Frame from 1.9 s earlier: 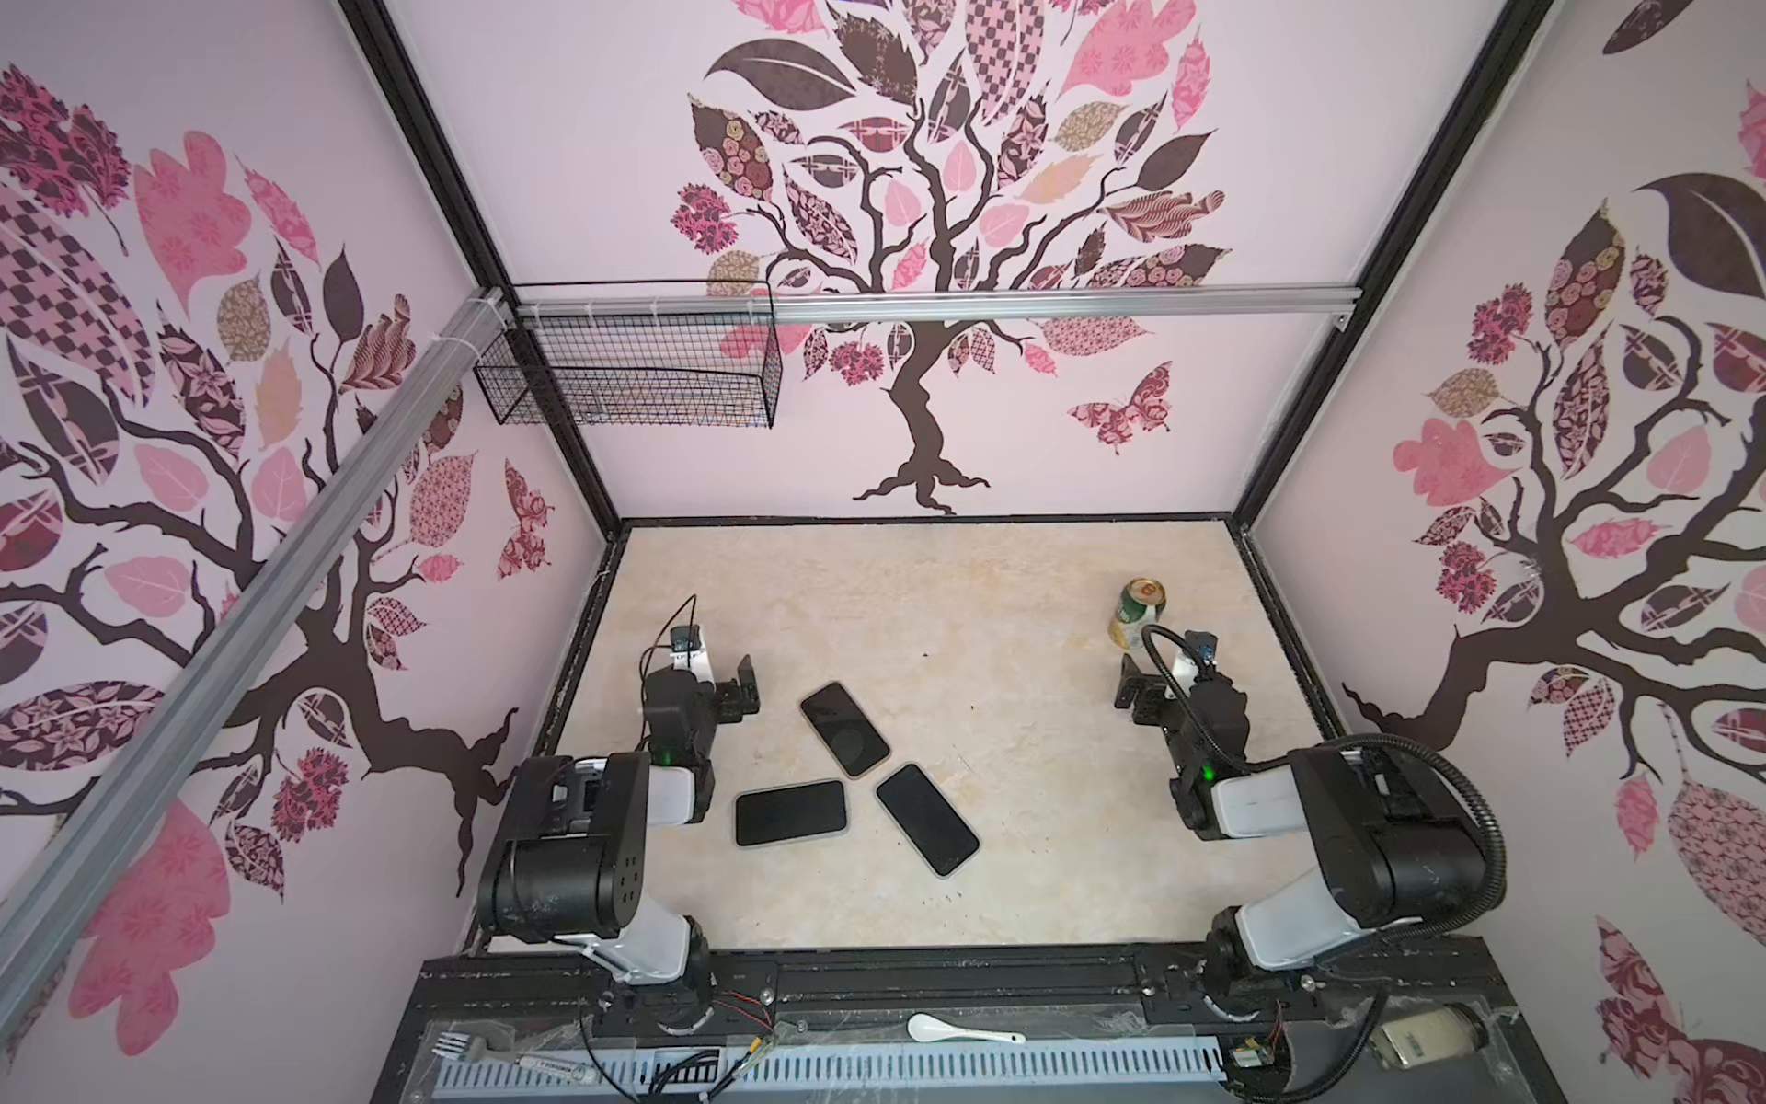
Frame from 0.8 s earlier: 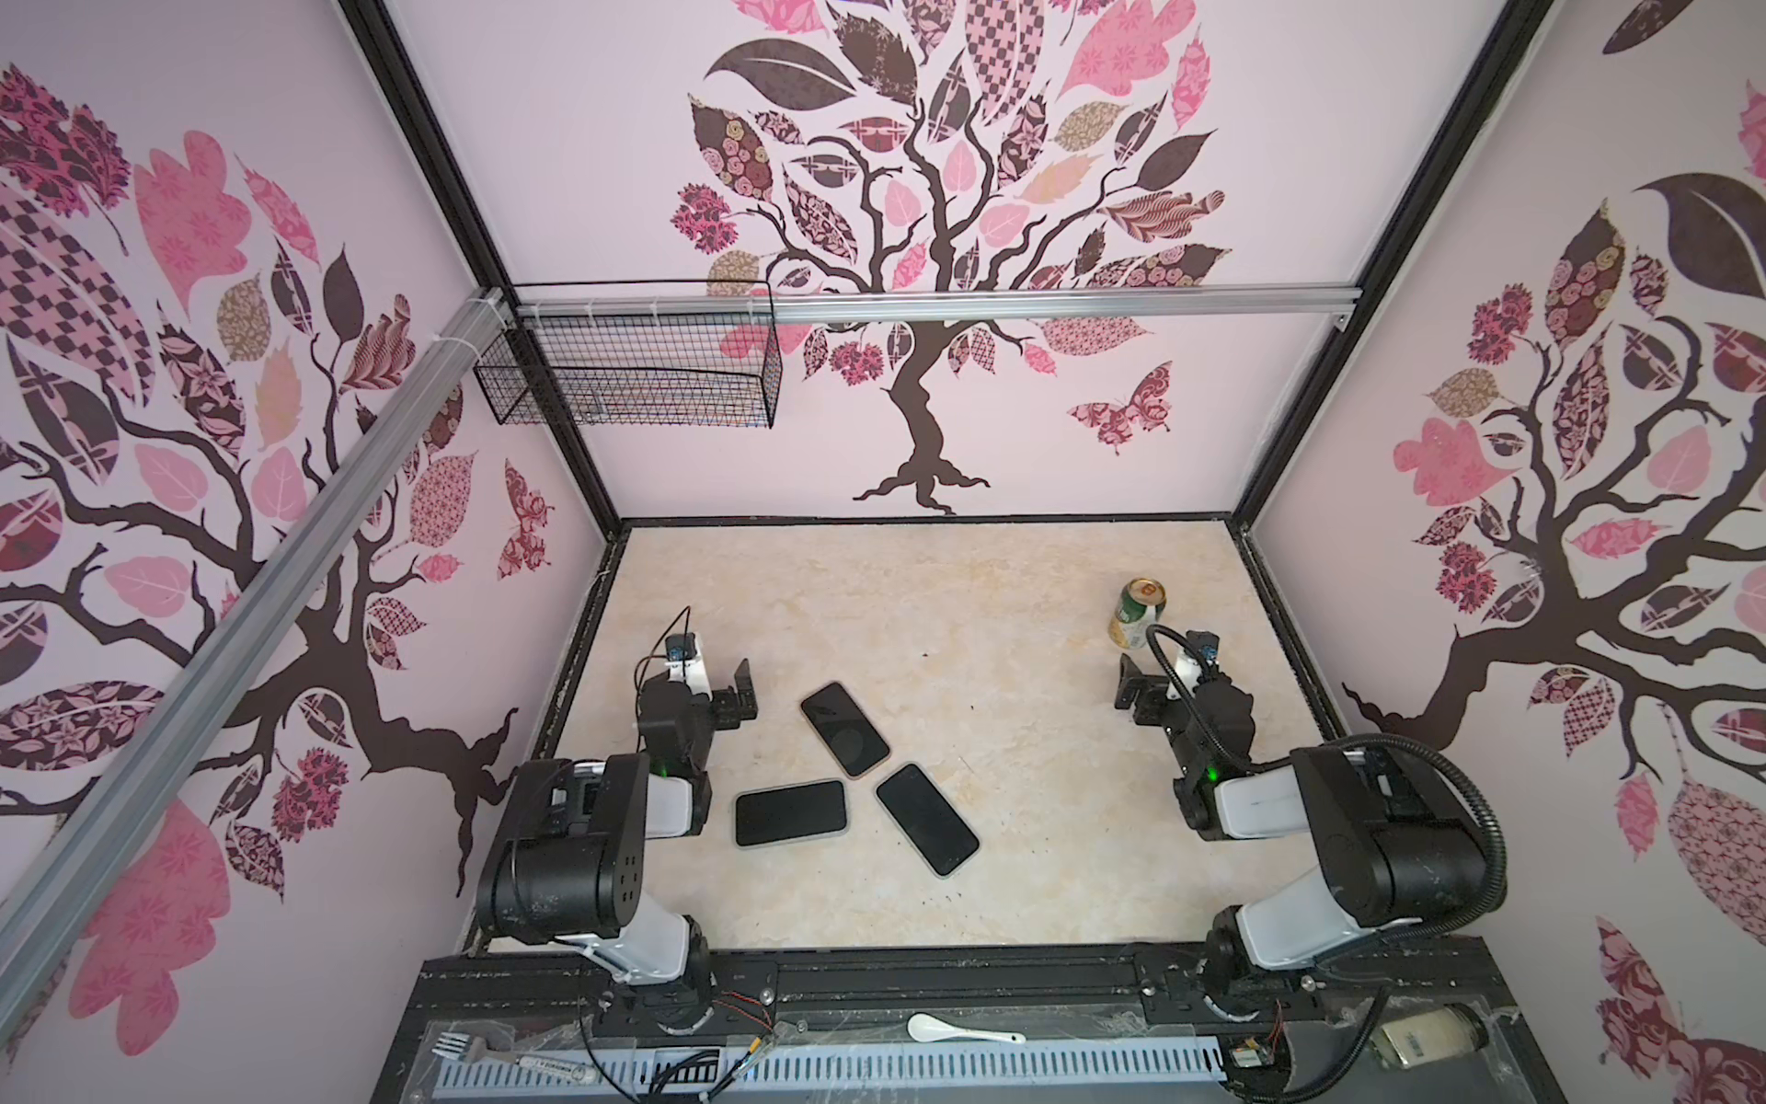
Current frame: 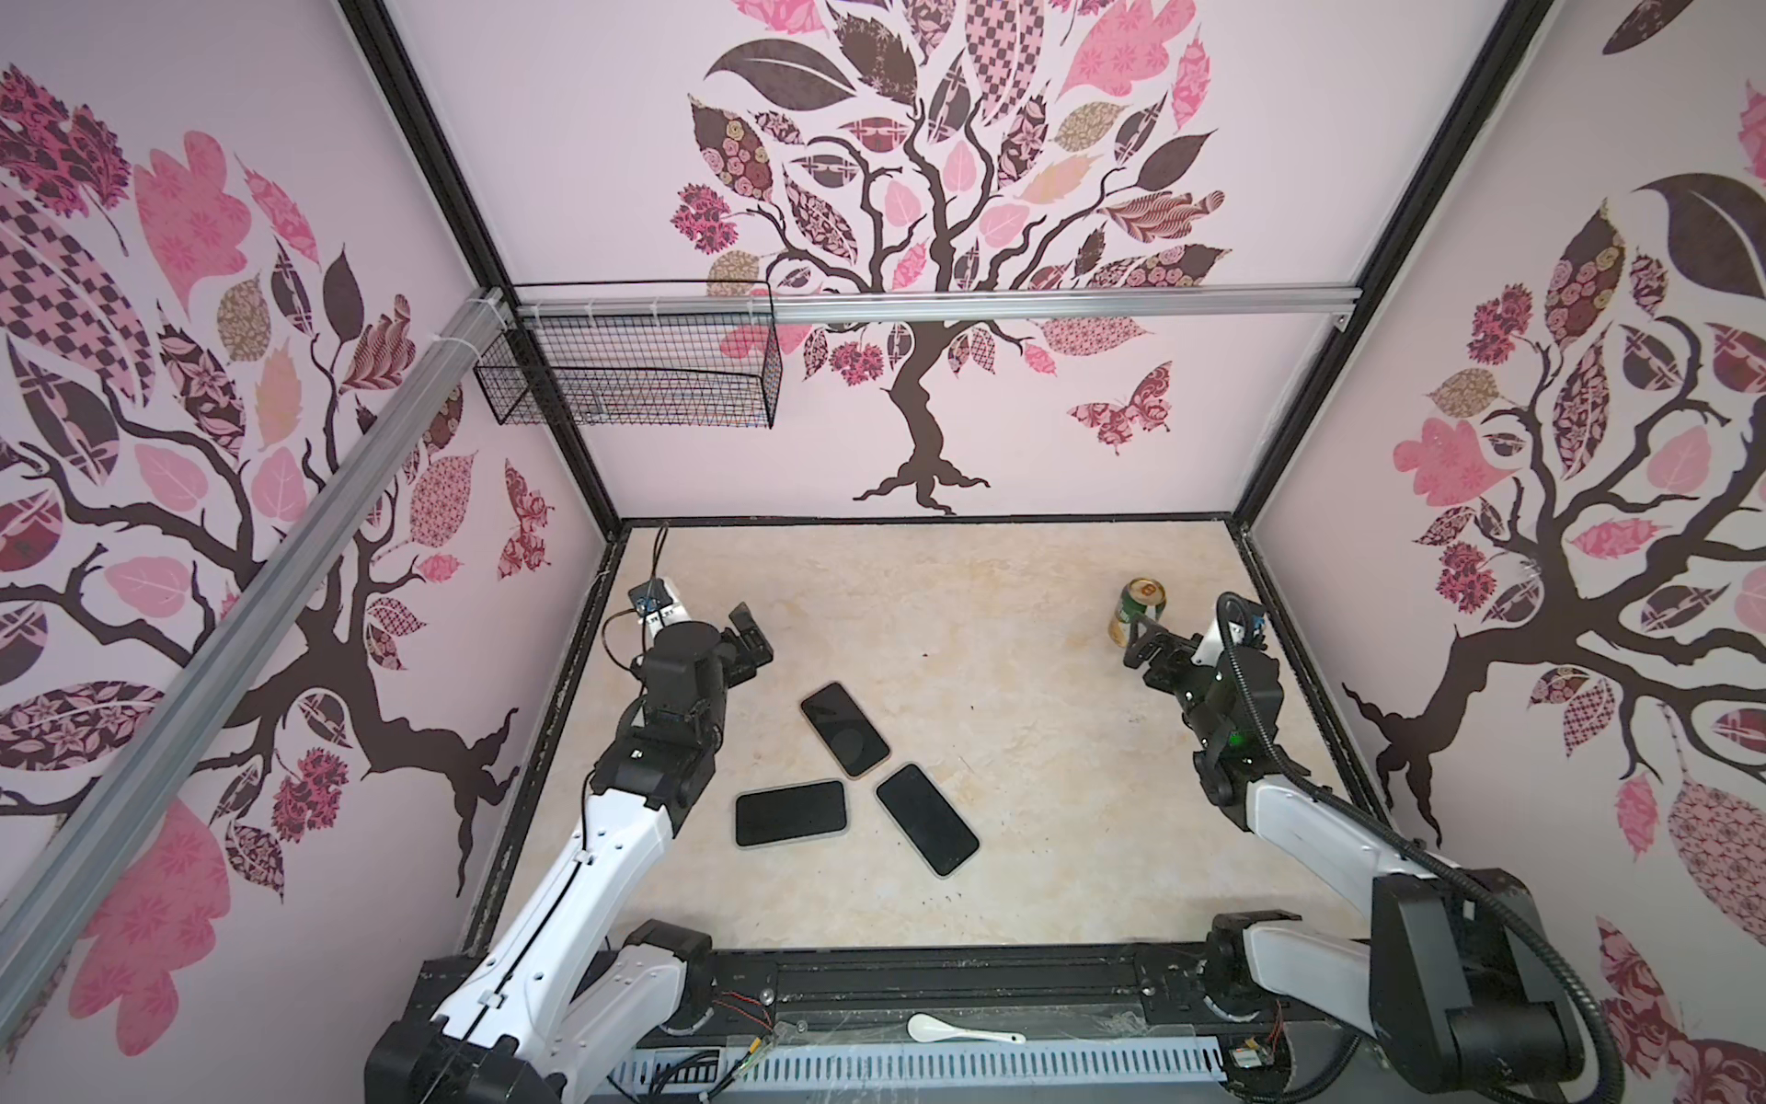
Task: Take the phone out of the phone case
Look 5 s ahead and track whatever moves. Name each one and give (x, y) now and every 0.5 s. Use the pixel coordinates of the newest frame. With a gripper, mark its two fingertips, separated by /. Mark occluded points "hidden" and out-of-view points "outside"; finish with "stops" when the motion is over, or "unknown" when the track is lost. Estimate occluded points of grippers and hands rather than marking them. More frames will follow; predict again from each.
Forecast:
black smartphone: (844, 729) (844, 729) (844, 729) (844, 729) (844, 729) (844, 729) (842, 729) (894, 712) (954, 705) (988, 701) (986, 701)
pink phone case: (844, 729) (844, 729) (844, 729) (844, 729) (844, 729) (844, 729) (842, 729) (894, 712) (953, 705) (986, 701) (983, 701)
robot's left gripper: (677, 640)/(746, 608) (748, 734)/(812, 703) (741, 755)/(800, 719) (689, 764)/(737, 712) (699, 771)/(741, 719) (689, 784)/(731, 730) (681, 792)/(723, 735) (728, 751)/(772, 710) (839, 745)/(894, 741) (921, 721)/(967, 729) (947, 724)/(968, 728)
robot's right gripper: (1135, 616)/(1190, 637) (1001, 679)/(1051, 682) (896, 734)/(948, 714) (848, 765)/(902, 730) (837, 762)/(889, 726) (807, 738)/(856, 702) (804, 725)/(843, 696) (863, 687)/(908, 673) (964, 636)/(1005, 656) (987, 646)/(1015, 681) (985, 645)/(1011, 682)

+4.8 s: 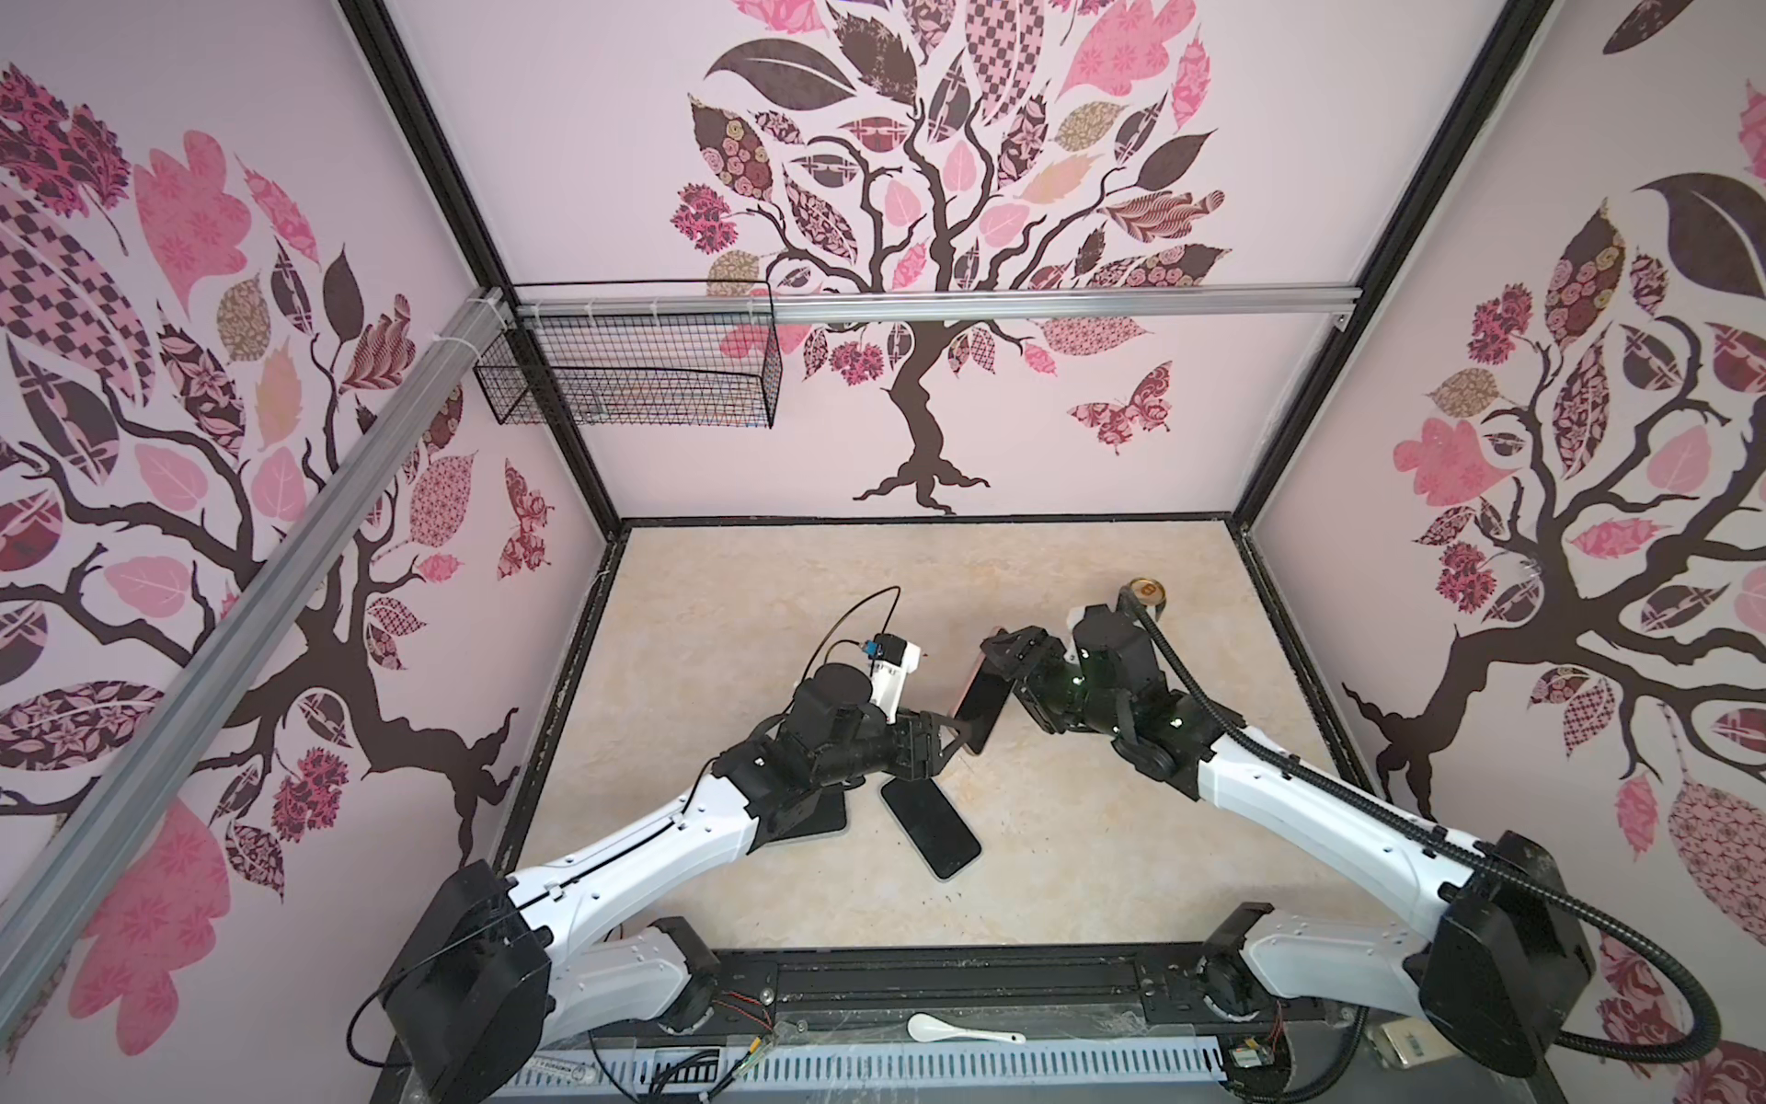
black smartphone: (985, 701) (986, 702) (987, 703) (971, 700) (930, 690) (929, 704) (922, 712) (935, 745) (938, 769) (935, 781) (937, 789)
pink phone case: (982, 701) (983, 702) (984, 703) (968, 699) (924, 687) (926, 701) (922, 709) (934, 745) (937, 767) (935, 779) (937, 786)
robot's left gripper: (938, 724)/(970, 731) (955, 726)/(970, 729) (967, 724)/(974, 725) (957, 722)/(963, 723) (910, 712)/(917, 713) (891, 720)/(897, 721) (887, 725)/(892, 729) (892, 756)/(894, 761) (891, 775)/(892, 782) stops
robot's right gripper: (985, 645)/(1010, 682) (986, 649)/(1013, 685) (987, 653)/(1016, 688) (993, 626)/(1033, 662) (1026, 634)/(1080, 625) (1005, 708)/(1054, 668) (992, 760)/(1018, 704) (1025, 815)/(1031, 742) (1019, 810)/(1018, 758) (1009, 817)/(1002, 778) (1006, 814)/(999, 785)

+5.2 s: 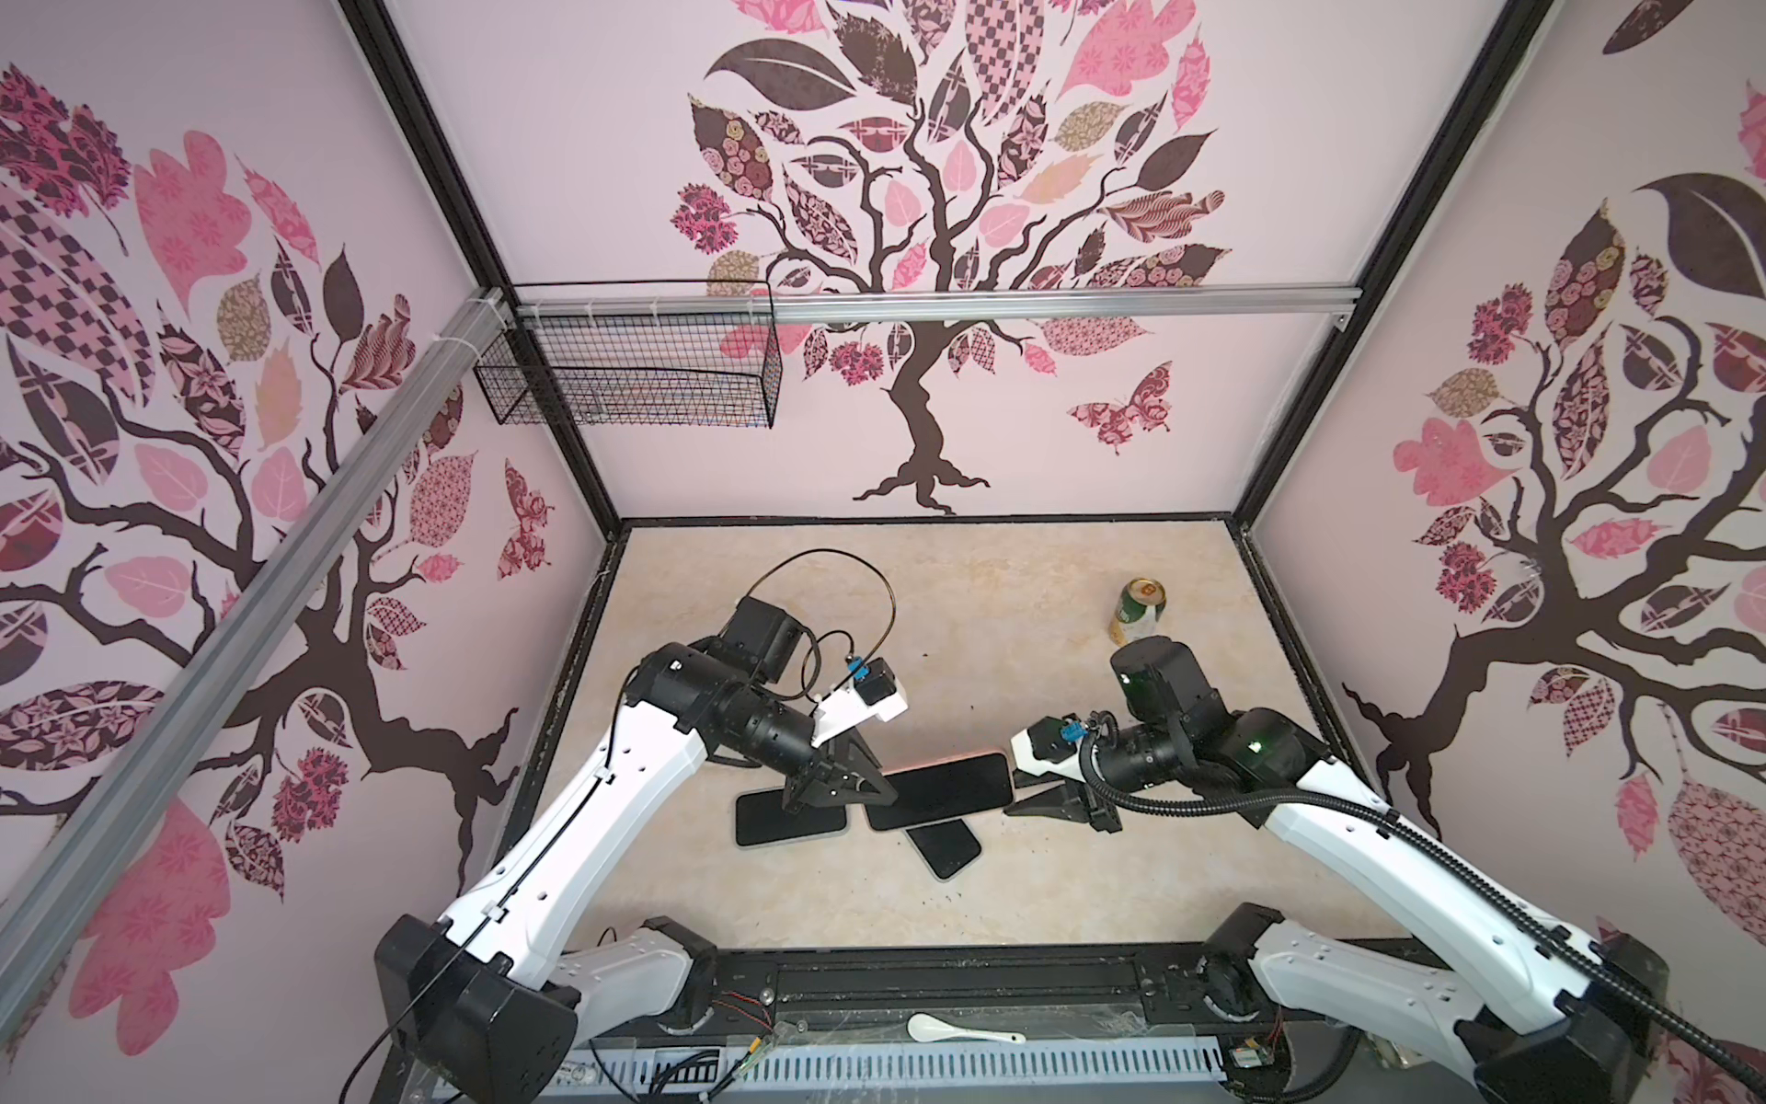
black smartphone: (938, 792) (938, 794) (940, 797) (941, 795) (943, 785) (947, 776) (950, 779) (952, 784) (960, 753) (953, 720) (960, 712)
pink phone case: (938, 789) (938, 792) (940, 794) (941, 793) (943, 782) (947, 773) (950, 776) (952, 781) (960, 748) (950, 717) (957, 707)
robot's left gripper: (891, 788)/(892, 795) (891, 789)/(891, 795) (894, 792)/(895, 798) (894, 787)/(895, 794) (900, 764)/(900, 770) (908, 750)/(907, 757) (908, 758)/(907, 764) (912, 764)/(910, 770) (911, 738)/(910, 745) stops
robot's right gripper: (1005, 814)/(1000, 791) (1004, 823)/(996, 794) (1002, 829)/(995, 804) (1001, 824)/(997, 810) (996, 815)/(994, 801) (1000, 812)/(998, 797) (1002, 812)/(1000, 799) (1003, 776)/(1002, 766) (1013, 776)/(1015, 730) (1029, 748)/(1045, 714) (1033, 747)/(1046, 704)

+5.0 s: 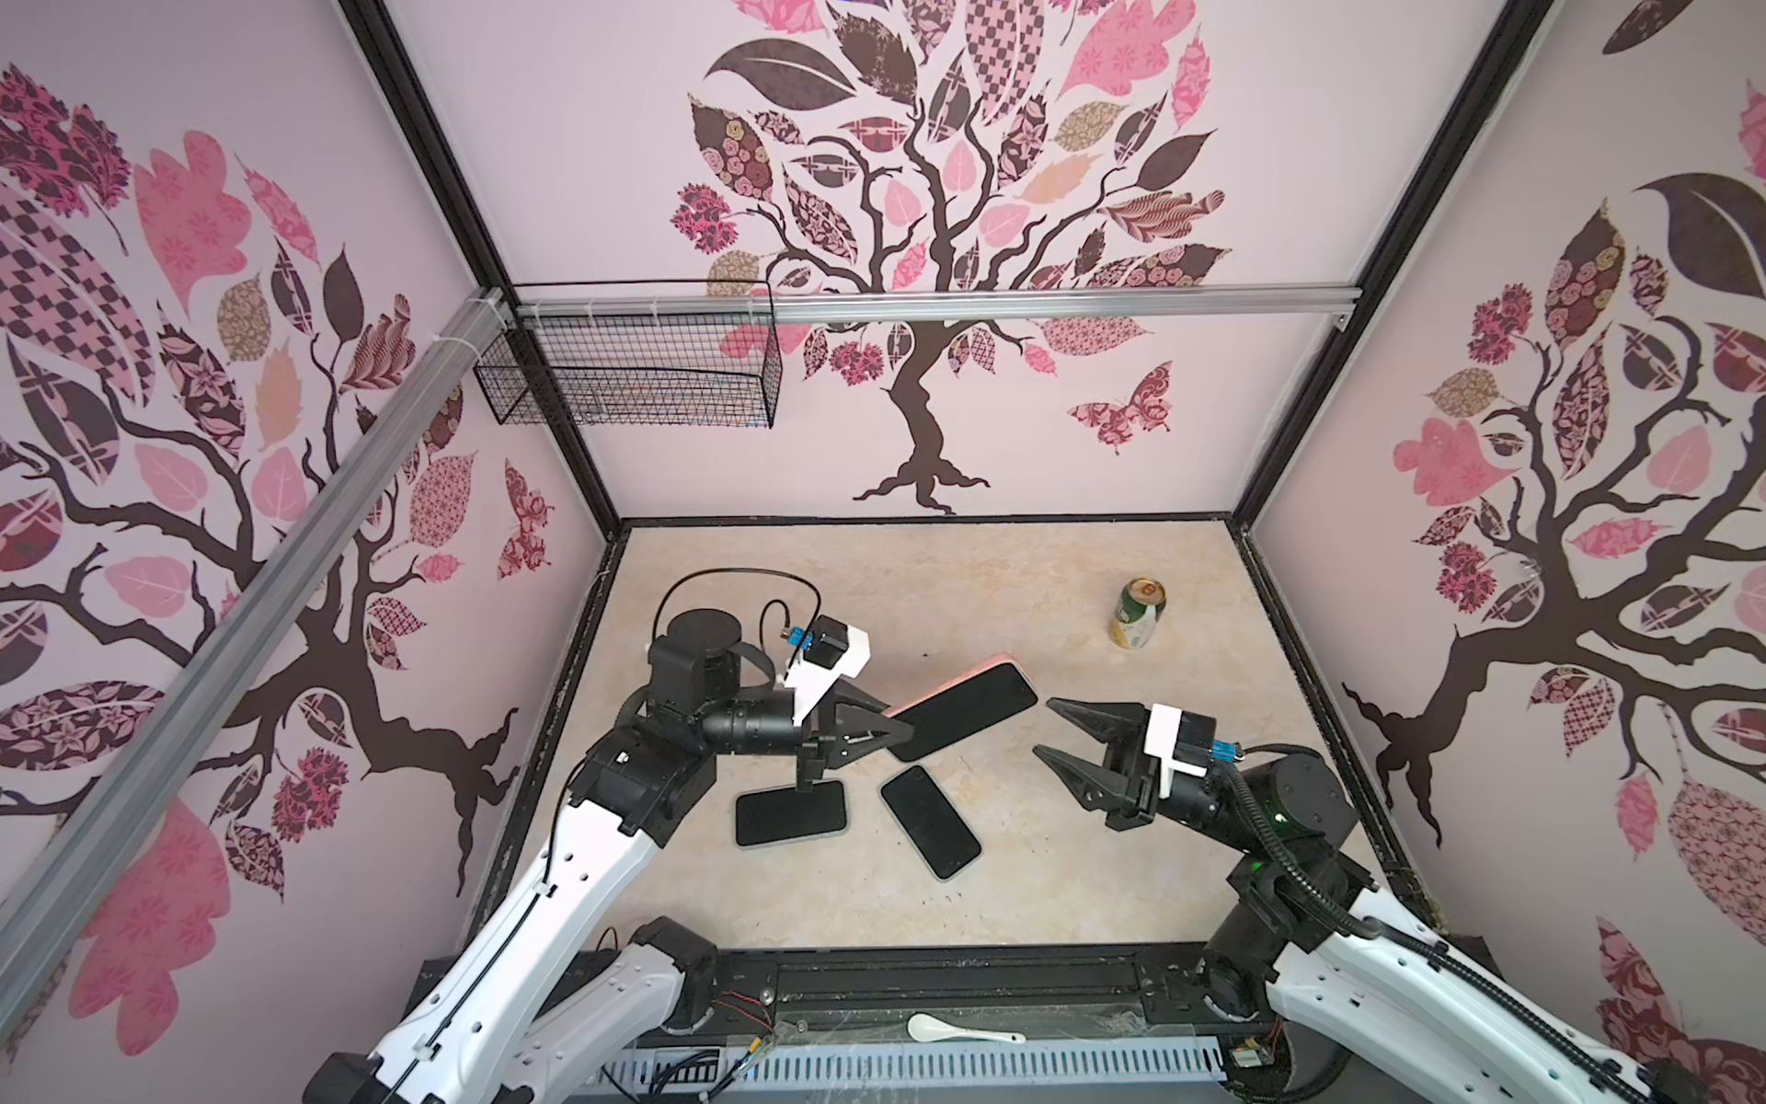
black smartphone: (960, 712) (963, 712) (963, 714) (965, 717) (976, 731) (990, 723) (995, 716) (990, 728) (987, 737) (998, 739) (1007, 740)
pink phone case: (958, 707) (960, 709) (960, 709) (962, 711) (973, 726) (987, 717) (993, 710) (989, 722) (986, 729) (996, 729) (1004, 729)
robot's left gripper: (910, 724)/(911, 732) (913, 724)/(913, 732) (913, 724)/(914, 732) (914, 727)/(914, 735) (930, 748)/(931, 756) (936, 737)/(937, 745) (942, 722)/(942, 731) (940, 719)/(941, 730) (908, 673)/(935, 731) (915, 673)/(940, 715) (947, 684)/(974, 729)
robot's right gripper: (1034, 746)/(1047, 703) (1026, 745)/(1039, 703) (1033, 741)/(1047, 700) (1025, 747)/(1038, 706) (1017, 752)/(1028, 712) (1030, 738)/(1034, 698) (1036, 716)/(1034, 688) (1032, 702)/(1032, 689) (998, 729)/(1000, 717) (981, 741)/(982, 730) (974, 740)/(974, 729)

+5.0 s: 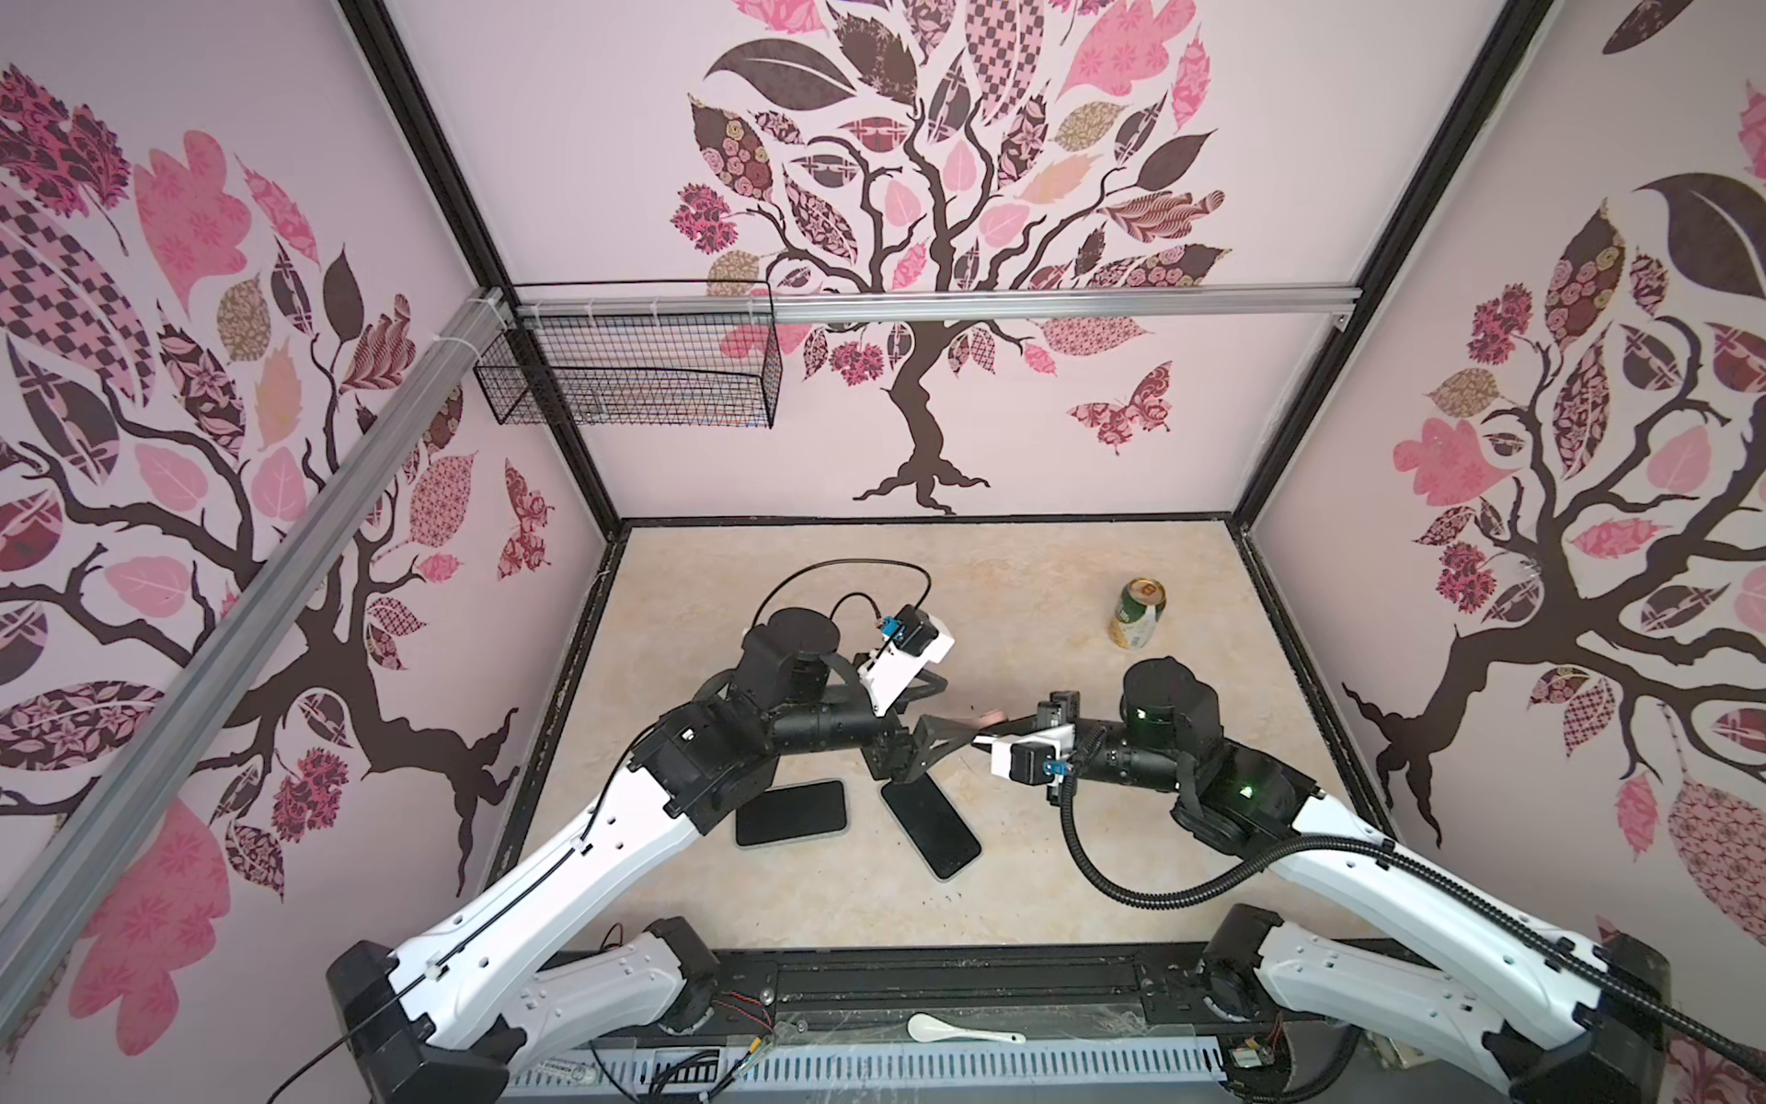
black smartphone: (1007, 740) (1004, 748) (1006, 748) (1009, 748) (1010, 750) (1011, 753) (1012, 757) (1014, 734) (1011, 688) (1018, 694) (1013, 676)
pink phone case: (1004, 729) (999, 737) (999, 737) (992, 733) (984, 731) (961, 723) (924, 709) (899, 702) (898, 707) (917, 717) (933, 708)
robot's left gripper: (946, 685)/(974, 731) (962, 697)/(985, 734) (969, 711)/(986, 740) (974, 720)/(979, 729) (973, 722)/(975, 726) (937, 701)/(939, 703) (904, 670)/(907, 672) (893, 688)/(896, 690) (886, 692)/(889, 694) (912, 696)/(914, 698) (926, 682)/(928, 683)
robot's right gripper: (974, 739)/(974, 728) (975, 752)/(975, 741) (975, 755)/(975, 744) (979, 748)/(979, 737) (981, 754)/(981, 743) (980, 784)/(979, 772) (989, 774)/(990, 763) (1006, 704)/(1011, 697) (1004, 647)/(1011, 645) stops

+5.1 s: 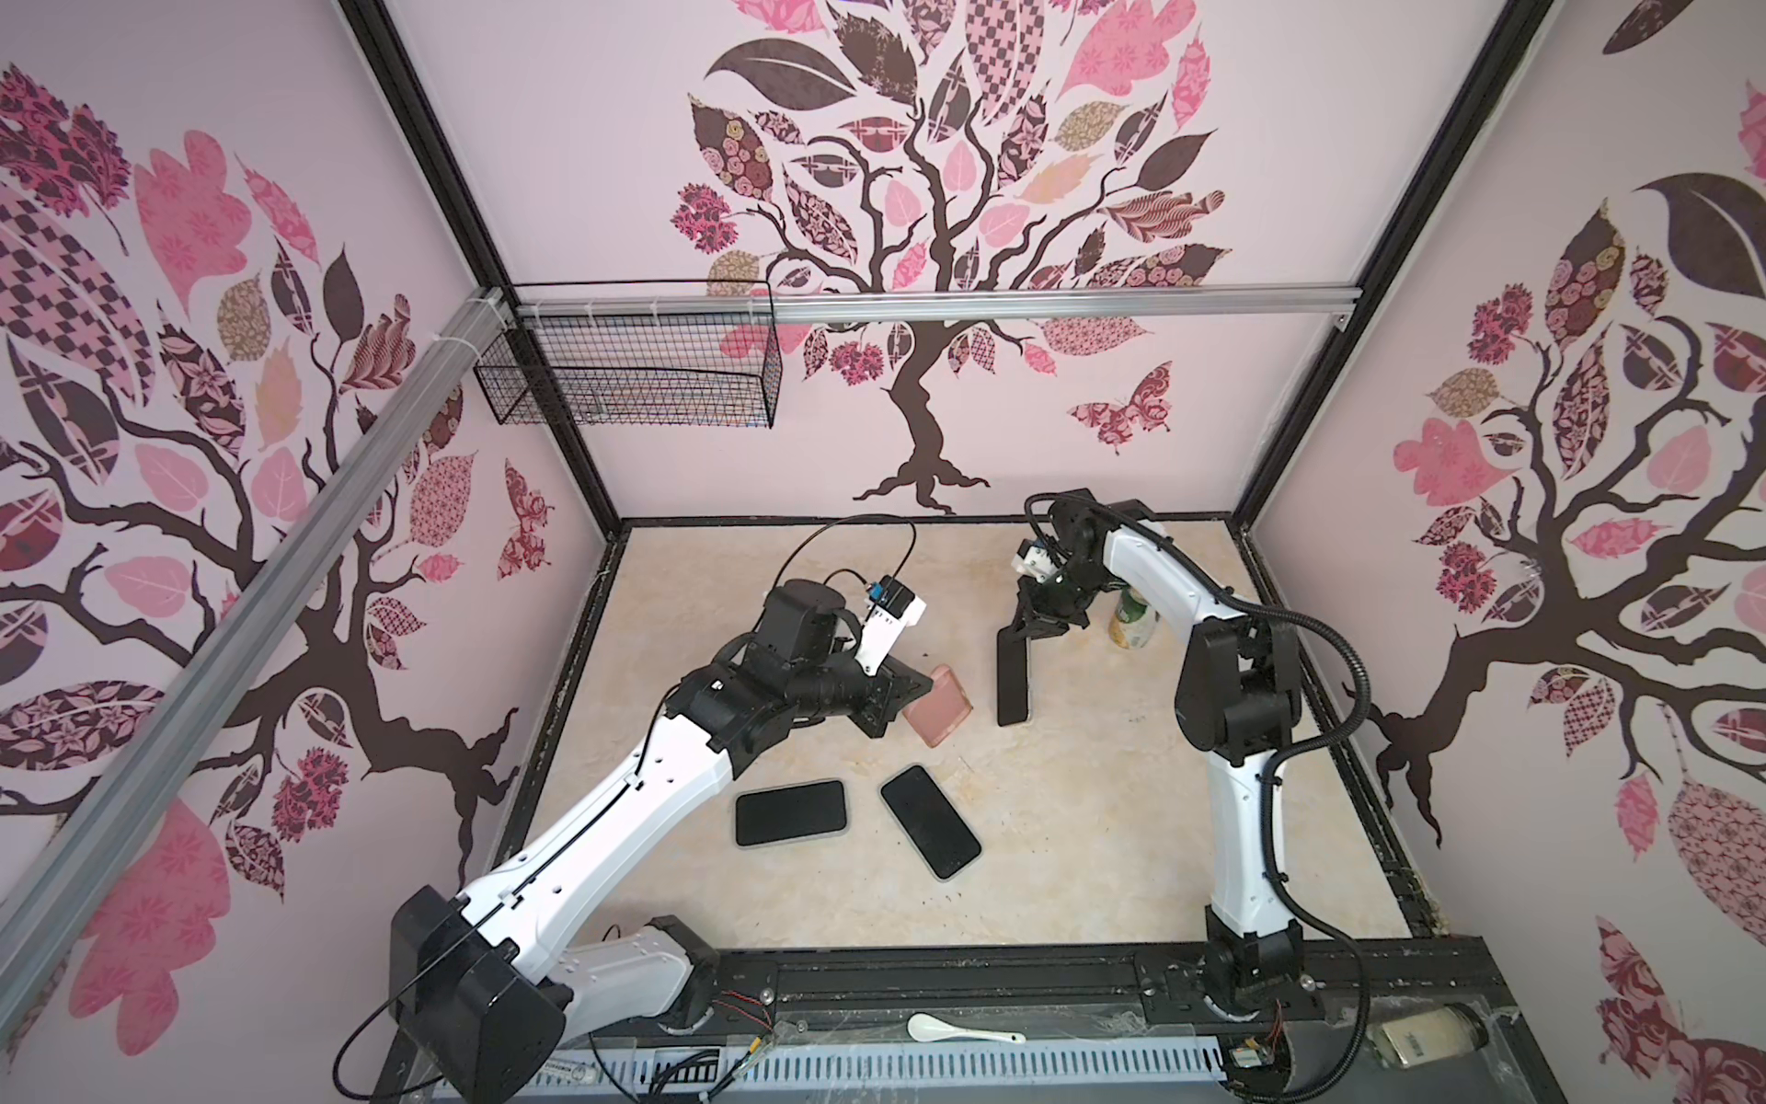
black smartphone: (1013, 673) (1013, 671) (1005, 673) (1003, 675) (1001, 677) (999, 679) (999, 679) (999, 679) (1010, 695) (1031, 725) (1053, 754)
pink phone case: (935, 707) (933, 715) (925, 689) (906, 680) (887, 673) (868, 666) (869, 663) (869, 666) (877, 678) (890, 697) (904, 716)
robot's left gripper: (926, 682)/(927, 684) (924, 689)/(926, 690) (917, 657)/(919, 658) (926, 647)/(928, 647) (854, 611)/(856, 611) (845, 643)/(847, 643) (845, 643)/(847, 643) (845, 645)/(847, 645) (849, 657)/(851, 657) (873, 682)/(875, 682) (886, 690)/(887, 691)
robot's right gripper: (1013, 637)/(1019, 638) (1015, 635)/(1020, 636) (1007, 631)/(1017, 634) (1006, 633)/(1018, 637) (963, 660)/(1018, 656) (974, 664)/(1030, 654) (968, 681)/(1022, 667) (974, 684)/(1021, 670) (979, 683)/(1021, 674) (1017, 735)/(1064, 731) (1024, 751)/(1077, 750)

